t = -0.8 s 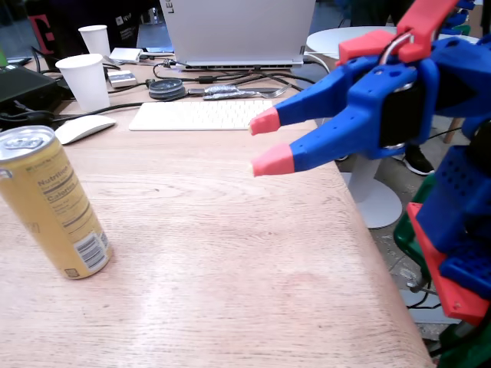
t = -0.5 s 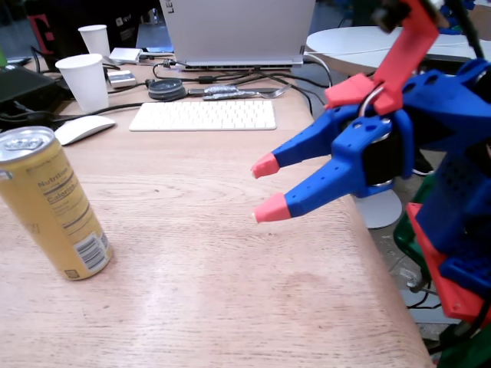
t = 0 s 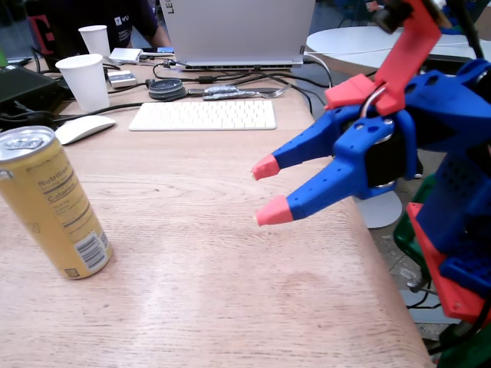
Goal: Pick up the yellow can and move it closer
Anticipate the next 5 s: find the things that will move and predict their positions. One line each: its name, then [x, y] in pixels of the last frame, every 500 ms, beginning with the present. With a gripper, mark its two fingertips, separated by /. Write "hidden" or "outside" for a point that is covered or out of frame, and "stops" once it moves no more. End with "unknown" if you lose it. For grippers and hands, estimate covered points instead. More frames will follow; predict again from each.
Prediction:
yellow can: [55, 204] [55, 204] [55, 204] [55, 204] [55, 204] [55, 204] [55, 204] [55, 204] [55, 204] [49, 204] [43, 204]
gripper: [249, 192]/[251, 183] [232, 208]/[236, 198] [186, 195]/[193, 185] [179, 200]/[194, 181] [140, 177]/[173, 157] [71, 170]/[117, 151] [45, 159]/[101, 144] [24, 170]/[85, 152] outside/[54, 169] outside/[22, 173] outside

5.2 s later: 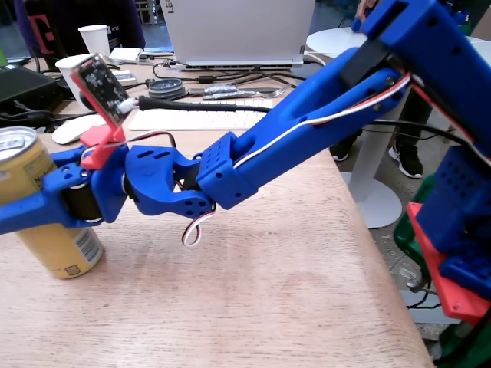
yellow can: [43, 204] [32, 205] [41, 185] [117, 140] [225, 134] [285, 162] [285, 189] [285, 189] [285, 199] stops
gripper: outside outside outside [67, 114]/[95, 110] [173, 93]/[181, 92] [236, 127]/[236, 122] [238, 153]/[239, 144] [238, 153]/[239, 144] [239, 166]/[240, 156] [239, 167]/[240, 157] [240, 174]/[241, 163]

